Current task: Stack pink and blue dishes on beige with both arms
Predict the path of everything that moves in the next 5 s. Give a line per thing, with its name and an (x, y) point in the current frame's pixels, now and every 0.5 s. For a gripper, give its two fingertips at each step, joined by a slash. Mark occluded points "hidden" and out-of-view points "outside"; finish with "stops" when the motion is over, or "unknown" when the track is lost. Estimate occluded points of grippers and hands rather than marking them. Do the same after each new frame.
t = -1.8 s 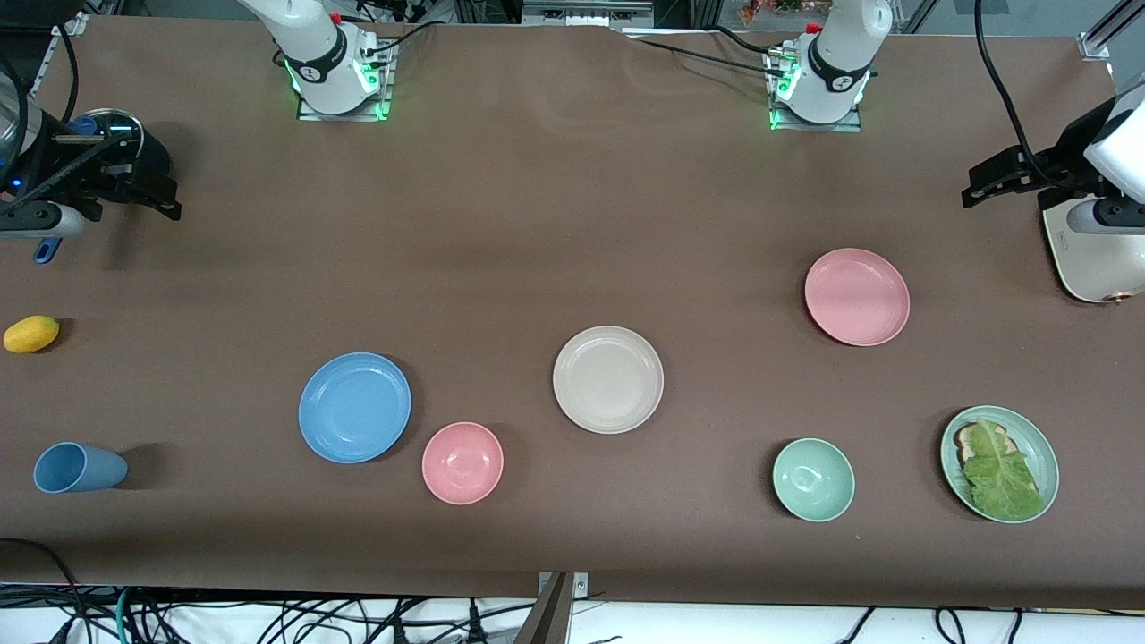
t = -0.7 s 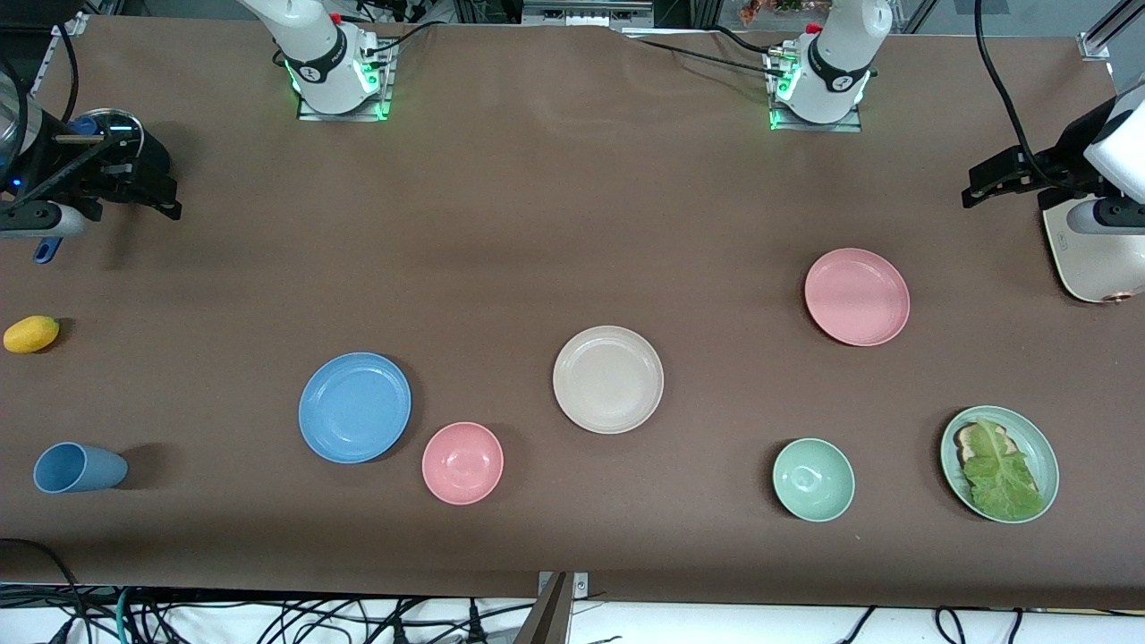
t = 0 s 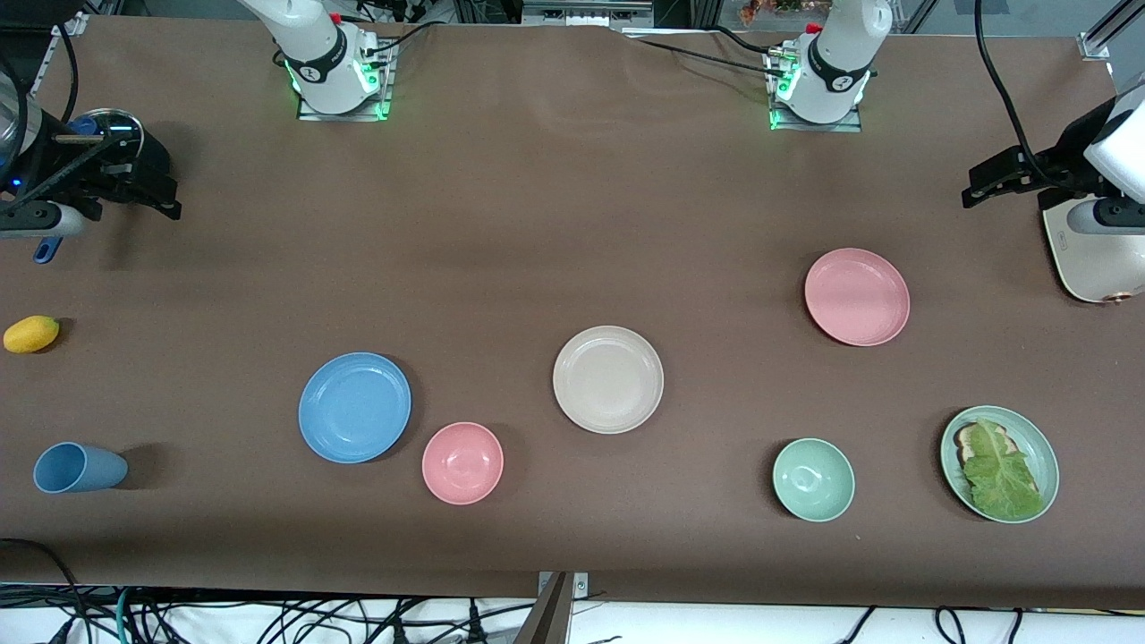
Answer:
pink plate: (857, 297) (857, 297) (857, 297) (857, 297) (857, 297) (857, 297) (857, 297) (857, 297) (847, 295) (839, 294) (829, 304)
robot's left gripper: (967, 199)/(1037, 201) (964, 215)/(1033, 216) (927, 264)/(987, 264) (876, 286)/(932, 288) (889, 291)/(936, 296) (888, 283)/(929, 292) (888, 286)/(927, 295) (877, 293)/(913, 301) (883, 298)/(893, 300) (885, 297)/(887, 297) (882, 303)/(884, 304)
robot's right gripper: (103, 215)/(175, 214) (103, 215)/(175, 214) (103, 215)/(175, 214) (103, 215)/(175, 214) (103, 215)/(175, 214) (103, 215)/(174, 214) (93, 220)/(165, 220) (92, 235)/(164, 235) (104, 246)/(174, 245) (140, 284)/(205, 283) (153, 292)/(217, 290)

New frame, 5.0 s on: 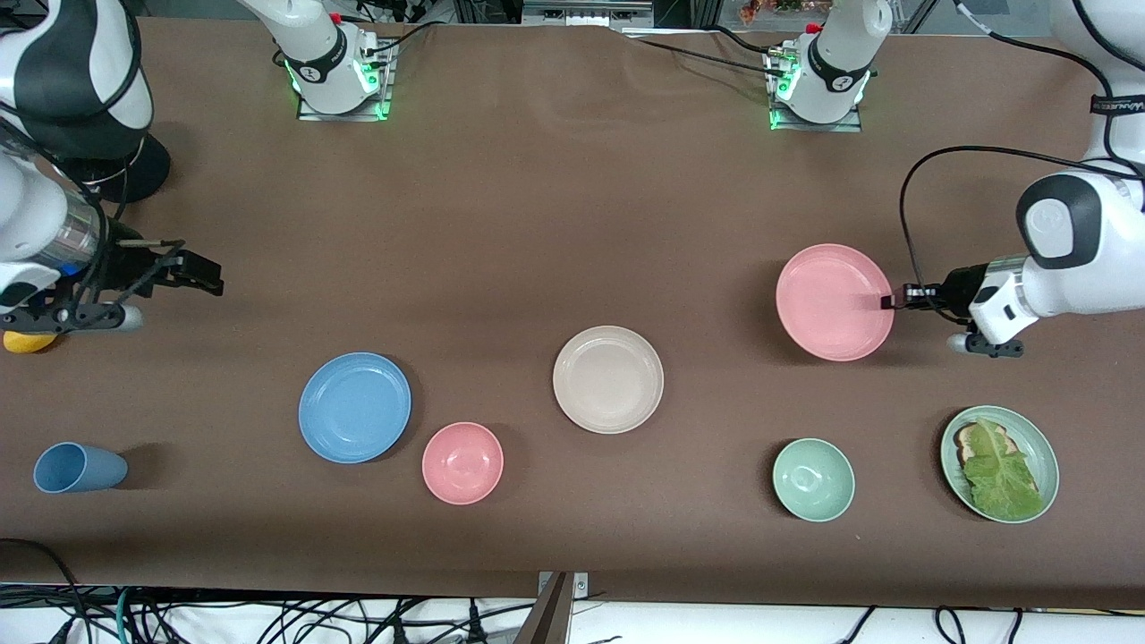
pink plate: (836, 302) (730, 326) (658, 345) (640, 357) (622, 369) (609, 377) stops
blue plate: (354, 408) (354, 408) (354, 408) (354, 408) (354, 408) (354, 408) (354, 408) (355, 407) (361, 406) (381, 381) (458, 367)
robot's left gripper: (885, 302)/(887, 302) (781, 312)/(784, 312) (694, 334)/(697, 333) (660, 346)/(662, 345) (659, 355)/(661, 355) (651, 359)/(662, 356) (644, 356)/(687, 345) (761, 352)/(812, 353) (874, 368)/(924, 372) (941, 324)/(1003, 334) (932, 250)/(999, 267)
robot's right gripper: (151, 290)/(216, 289) (170, 307)/(231, 306) (211, 368)/(267, 365) (244, 396)/(295, 393) (264, 412)/(311, 408) (279, 412)/(314, 410) (291, 410)/(317, 408) (302, 409)/(310, 408) (303, 410)/(306, 410) (315, 388)/(318, 388) (385, 372)/(387, 371)

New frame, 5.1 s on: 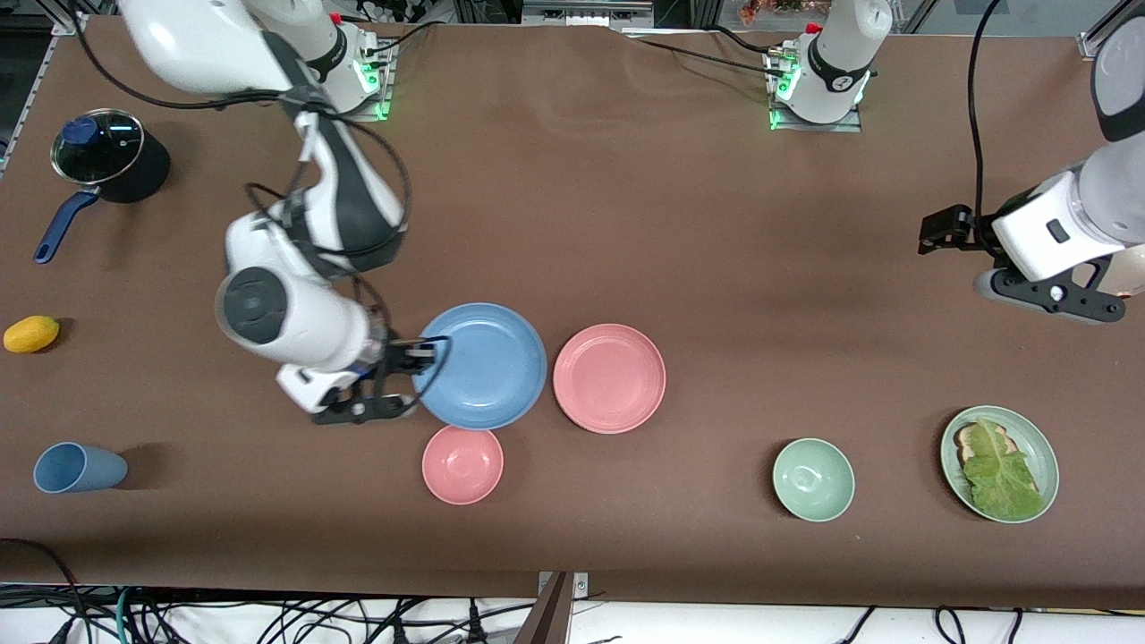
blue plate: (480, 365) (584, 363) (596, 366) (605, 369) stops
robot's left gripper: (925, 245)/(993, 263) (945, 225)/(1021, 246) (979, 211)/(1058, 230) (970, 190)/(1049, 211) (966, 193)/(1044, 209) (966, 195)/(1044, 207) (970, 197)/(1048, 206) stops
robot's right gripper: (417, 370)/(419, 369) (523, 358)/(525, 358) (553, 353)/(556, 353) (552, 355)/(554, 356) (555, 362)/(557, 363) (546, 363)/(566, 366) (461, 375)/(508, 385) (322, 340)/(384, 340) (174, 268)/(240, 261) (135, 220)/(204, 212) (122, 219)/(194, 211)

